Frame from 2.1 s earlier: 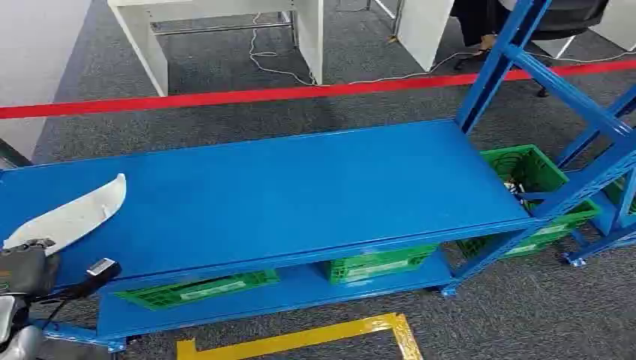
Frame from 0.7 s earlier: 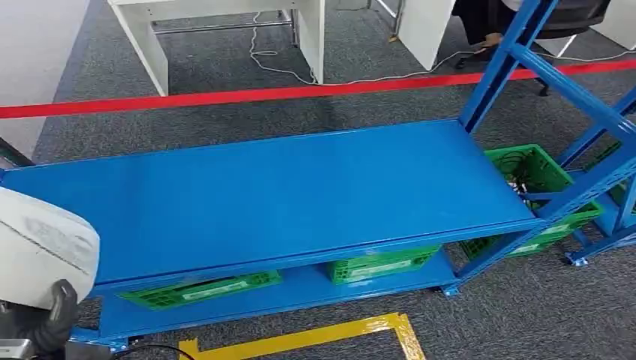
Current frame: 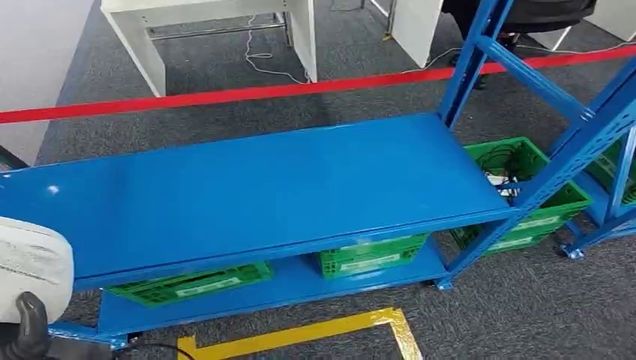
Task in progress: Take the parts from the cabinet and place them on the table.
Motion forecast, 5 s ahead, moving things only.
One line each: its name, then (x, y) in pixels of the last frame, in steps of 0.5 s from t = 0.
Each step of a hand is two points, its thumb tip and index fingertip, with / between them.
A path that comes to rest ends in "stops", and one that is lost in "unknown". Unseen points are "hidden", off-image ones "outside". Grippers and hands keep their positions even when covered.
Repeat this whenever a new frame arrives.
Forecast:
white curved plastic part: (20, 271) (10, 276) (8, 281) stops
left robot hand: (27, 296)/(6, 286) (6, 299)/(0, 288) stops

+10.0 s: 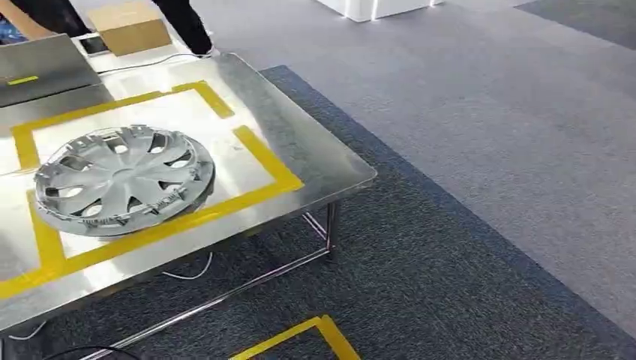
white curved plastic part: hidden hidden hidden hidden hidden hidden hidden hidden (1, 294) (3, 278) (1, 260)
left robot hand: outside outside outside outside outside outside outside outside (5, 308)/(0, 300) (11, 293)/(0, 286) (7, 281)/(0, 272)

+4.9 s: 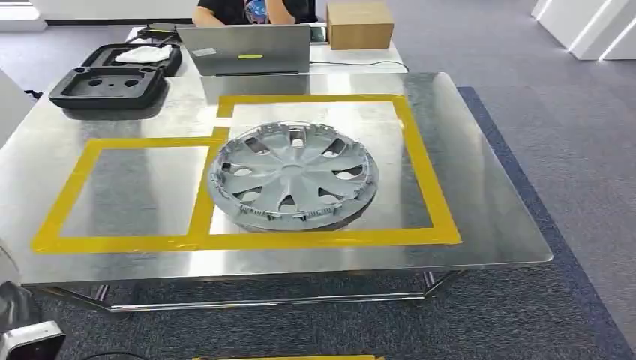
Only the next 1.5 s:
white curved plastic part: (1, 271) (0, 219) (63, 193) (113, 173)
left robot hand: (7, 285)/(0, 278) (5, 262)/(0, 249) (59, 234)/(47, 219) (102, 212)/(85, 196)

